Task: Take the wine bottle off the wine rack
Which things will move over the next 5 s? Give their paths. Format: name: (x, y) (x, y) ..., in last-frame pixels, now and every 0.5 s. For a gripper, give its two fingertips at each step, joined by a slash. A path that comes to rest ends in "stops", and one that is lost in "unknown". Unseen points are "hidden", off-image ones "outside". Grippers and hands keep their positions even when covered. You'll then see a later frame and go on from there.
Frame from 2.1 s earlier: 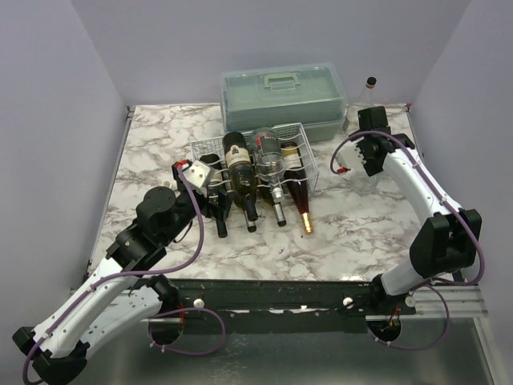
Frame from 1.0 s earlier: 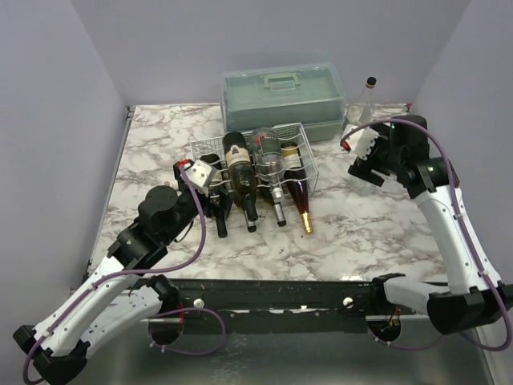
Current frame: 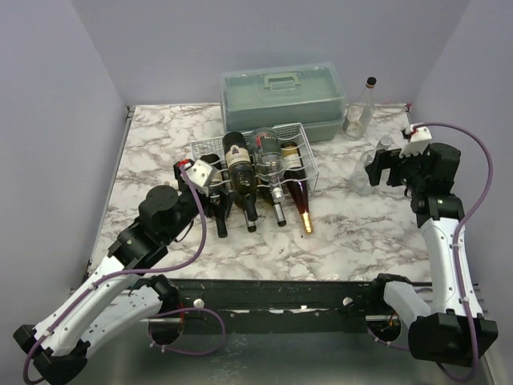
plain clear glass bottle: (368, 171) (368, 171) (368, 171) (368, 171) (368, 171) (369, 170) (374, 168) (382, 154) (385, 144) (385, 137) (386, 131)
robot's right gripper: (367, 167)/(396, 162) (369, 155)/(396, 157) (366, 148)/(392, 149) (365, 148)/(384, 146) (368, 148)/(380, 146) (372, 149)/(381, 147) (378, 144)/(388, 143) (382, 130)/(392, 129) (387, 120)/(397, 120) (389, 112)/(399, 112) (393, 105)/(403, 106)

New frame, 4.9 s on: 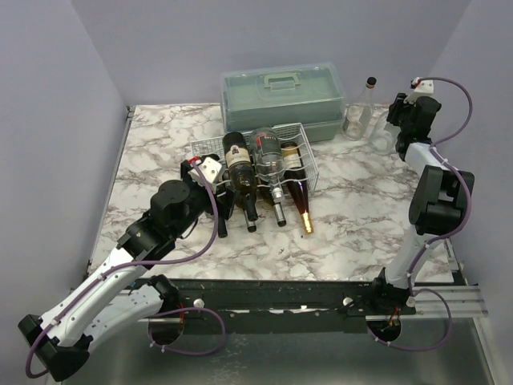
robot's left gripper: (210, 174)/(238, 191) (210, 174)/(238, 191) (210, 173)/(238, 191) (208, 173)/(236, 190) (211, 174)/(239, 192) (233, 176)/(257, 189) (258, 187)/(286, 182) (261, 187)/(291, 179) (265, 187)/(292, 182) (266, 189)/(286, 184) (267, 188)/(284, 184)
robot's right gripper: (392, 106)/(402, 107) (394, 104)/(405, 105) (398, 85)/(423, 87) (397, 91)/(426, 93) (361, 133)/(383, 127) (344, 174)/(360, 164) (345, 174)/(362, 164) (346, 173)/(364, 163) stops

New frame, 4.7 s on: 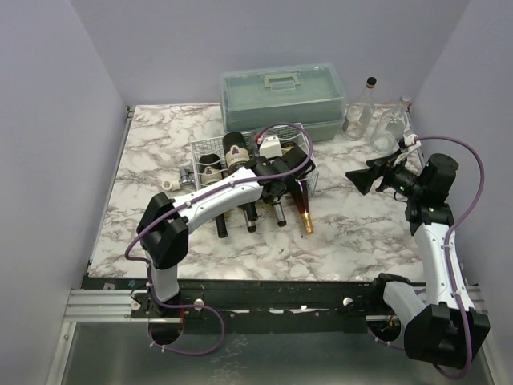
clear bottle with dark label: (269, 158) (269, 158) (269, 158) (269, 158) (269, 158) (271, 159) (276, 161) (280, 164) (284, 168) (287, 174) (291, 186)
robot's left gripper: (266, 189)/(284, 184) (267, 189)/(283, 185) (268, 188)/(281, 185) (269, 188)/(282, 185) (270, 189)/(279, 187) (266, 189)/(275, 189) (266, 190)/(276, 192) (267, 191)/(276, 193) (264, 202)/(273, 206) (259, 203)/(267, 208) (260, 214)/(267, 221)

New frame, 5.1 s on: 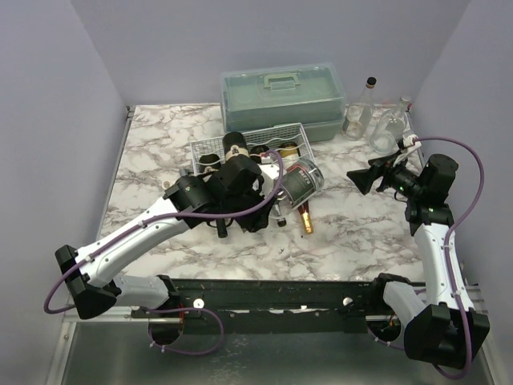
clear bottle with dark label: (292, 188) (288, 221) (286, 245) (290, 254) (291, 255) (291, 254) (293, 252) (293, 250) (293, 248) (293, 245) (293, 243)
robot's left gripper: (261, 217)/(268, 224) (259, 245)/(266, 250) (259, 265)/(267, 270) (264, 275)/(273, 279) (268, 277)/(278, 279) (273, 277)/(282, 278) (276, 272)/(286, 273) (278, 270)/(287, 270) (280, 268)/(295, 267) (282, 263)/(300, 261) (286, 259)/(304, 256)
robot's right gripper: (349, 172)/(369, 161) (349, 173)/(369, 162) (348, 174)/(368, 162) (342, 191)/(356, 173) (338, 231)/(341, 200) (320, 258)/(311, 225) (303, 265)/(293, 234) (299, 264)/(290, 234) (299, 263)/(290, 233) (297, 262)/(290, 232) (298, 260)/(293, 229)

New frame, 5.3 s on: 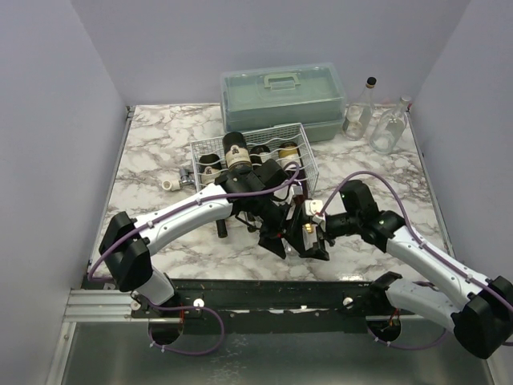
clear bottle with dark label: (293, 242) (293, 241) (293, 241) (293, 241) (293, 241) (294, 243) (302, 246) (322, 241) (334, 230) (340, 220) (347, 207)
robot's left gripper: (287, 257)/(305, 254) (284, 250)/(301, 248) (264, 221)/(281, 224) (236, 196)/(257, 211) (214, 194)/(239, 213) (203, 193)/(230, 210) stops
robot's right gripper: (299, 255)/(297, 225) (303, 251)/(301, 221) (302, 247)/(298, 216) (299, 242)/(291, 212) (295, 240)/(287, 216) (293, 238)/(288, 225) (303, 240)/(299, 228) (319, 228)/(318, 217) (330, 217)/(331, 206) (336, 206)/(338, 195) (344, 192)/(347, 182)

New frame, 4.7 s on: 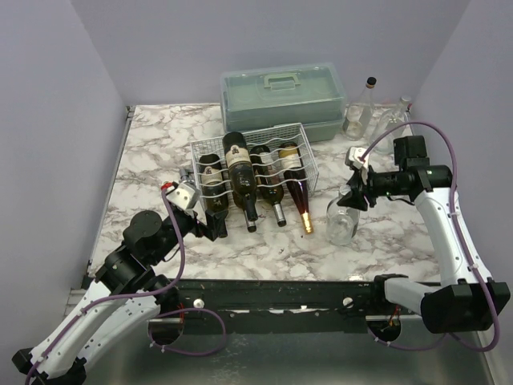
clear bottle with dark label: (342, 217) (350, 200) (356, 172) (359, 157) (363, 149) (365, 142) stops
robot's right gripper: (338, 201)/(340, 192) (348, 181)/(352, 172) (355, 152)/(363, 145) (361, 134)/(370, 130) (365, 129)/(374, 126) (366, 120)/(375, 118) (367, 117)/(376, 115) (366, 111)/(382, 107) (371, 96)/(397, 89) (369, 101)/(397, 92) (350, 139)/(370, 124)

